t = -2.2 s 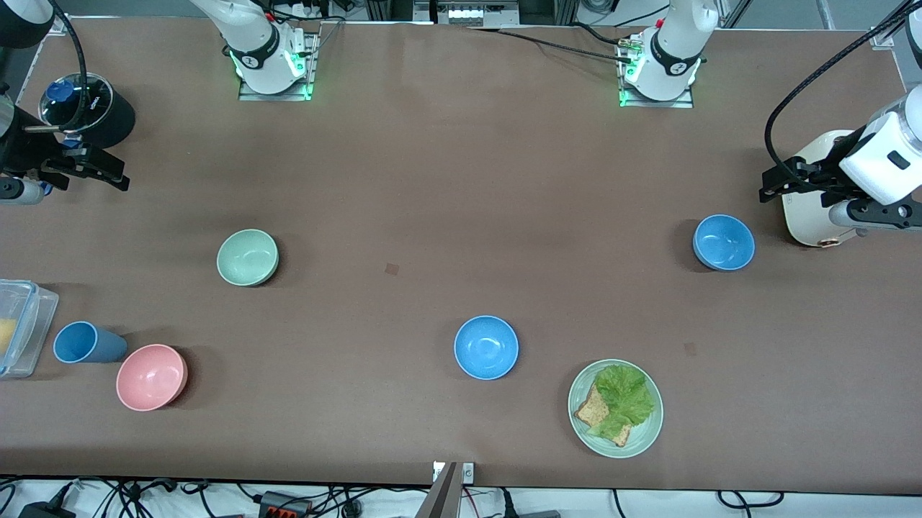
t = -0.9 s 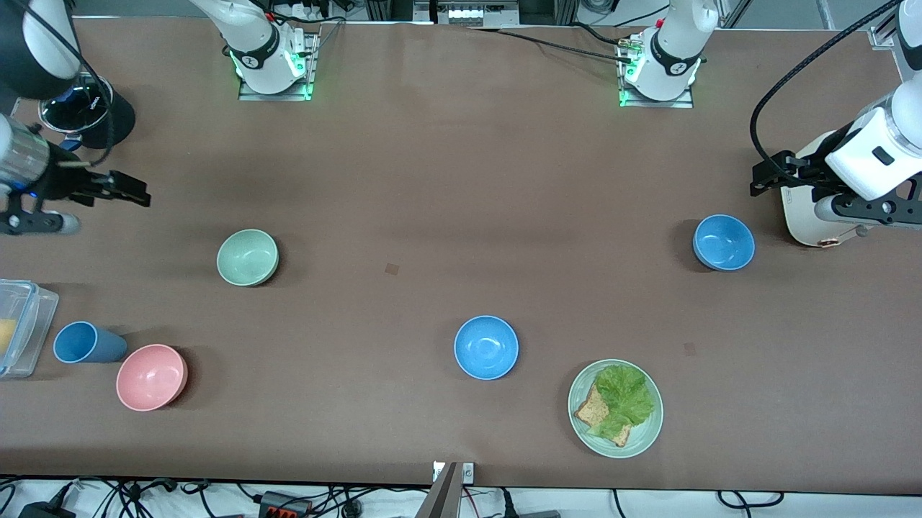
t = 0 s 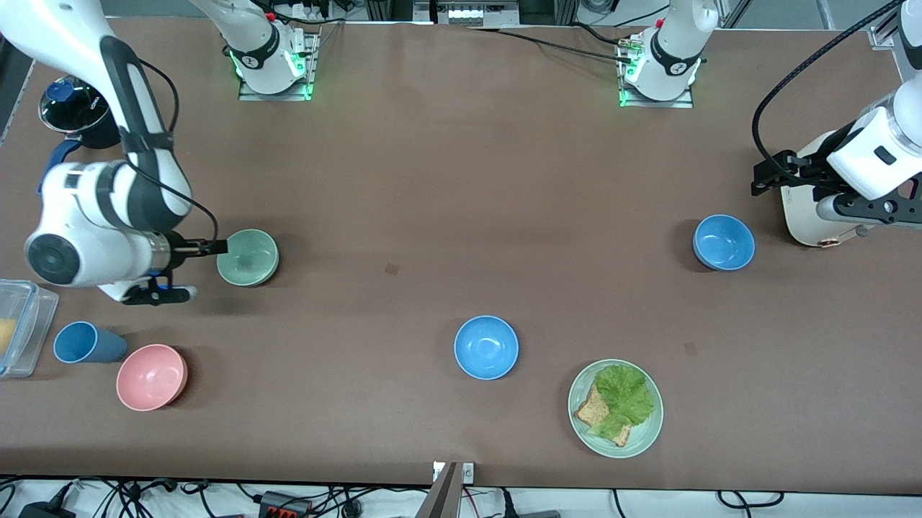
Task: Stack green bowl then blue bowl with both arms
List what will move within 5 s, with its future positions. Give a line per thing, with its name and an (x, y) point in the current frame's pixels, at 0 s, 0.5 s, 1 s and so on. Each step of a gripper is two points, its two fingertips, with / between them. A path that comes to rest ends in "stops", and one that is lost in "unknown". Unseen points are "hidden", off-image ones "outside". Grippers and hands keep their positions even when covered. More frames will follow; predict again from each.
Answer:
green bowl: (248, 258) (248, 258) (247, 257) (258, 250) (316, 228) (406, 198) (462, 193) (476, 192) stops
robot's left gripper: (754, 191)/(811, 196) (754, 191)/(811, 196) (754, 191)/(811, 196) (754, 191)/(811, 196) (754, 191)/(810, 196) (745, 196)/(800, 202) (745, 214)/(796, 218) (738, 245)/(784, 251) (742, 241)/(784, 248) (736, 240)/(774, 246) (731, 242)/(767, 249)
robot's right gripper: (181, 247)/(221, 245) (198, 253)/(234, 252) (213, 251)/(226, 251) (221, 249)/(223, 249) (280, 232)/(282, 232) (373, 205)/(375, 205) (440, 197)/(442, 197) (445, 196)/(447, 196) (432, 208)/(459, 205) (330, 225)/(377, 230) (203, 253)/(253, 265)

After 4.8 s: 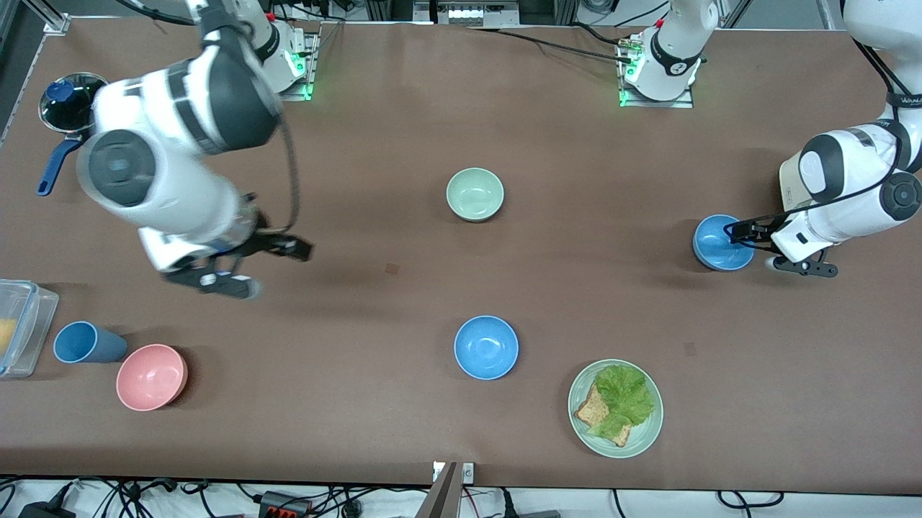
blue bowl: (723, 242) (723, 242) (723, 242) (723, 240) (714, 239) (674, 226) (601, 207) (528, 188) (487, 179) (475, 177) (477, 180)
robot's left gripper: (733, 241)/(770, 246) (731, 244)/(763, 251) (734, 246)/(752, 250) (745, 248)/(747, 249) (738, 251)/(740, 251) (706, 228)/(708, 228) (612, 192)/(614, 191) (539, 170)/(541, 170) (507, 166)/(508, 165) (495, 166)/(497, 165) (497, 168)/(498, 167)
robot's right gripper: (250, 245)/(298, 256) (158, 258)/(209, 269) (72, 245)/(123, 255) (14, 229)/(73, 233) (34, 222)/(94, 223) (58, 198)/(114, 200) (57, 184)/(113, 186) stops

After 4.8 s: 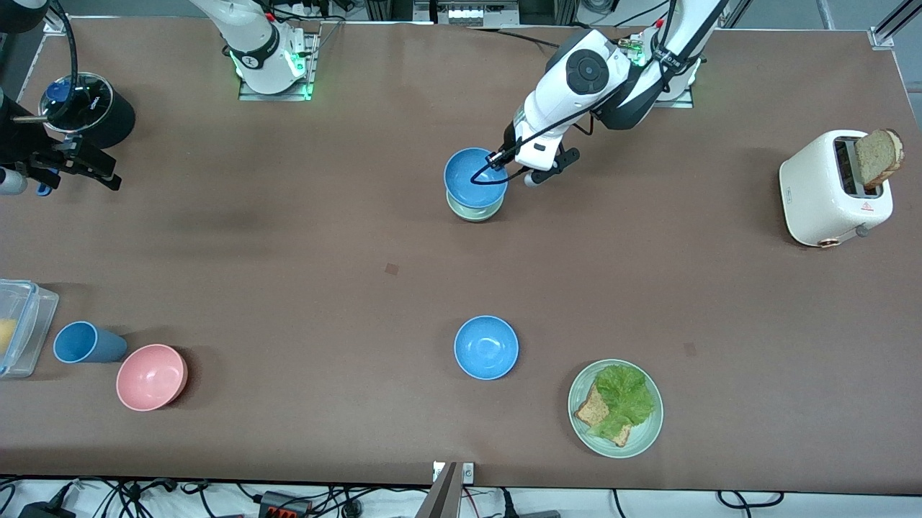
blue bowl: (475, 178) (480, 183) (481, 188) stops
robot's left gripper: (495, 167)/(496, 166) (499, 170)/(501, 169) (502, 180)/(503, 179) (497, 185)/(499, 183) (497, 186)/(504, 182) (510, 198)/(518, 193) (536, 210)/(545, 206) (550, 213)/(562, 209) (598, 236)/(615, 235) (664, 236)/(691, 235) (729, 220)/(784, 220)

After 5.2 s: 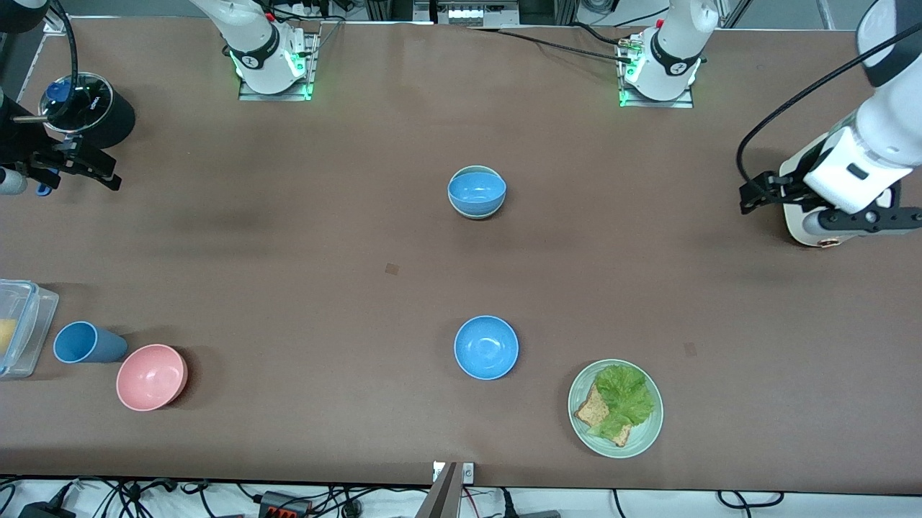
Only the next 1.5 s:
robot's left gripper: (744, 209)/(799, 208) (749, 205)/(804, 203) (750, 195)/(806, 194) (757, 186)/(812, 183)

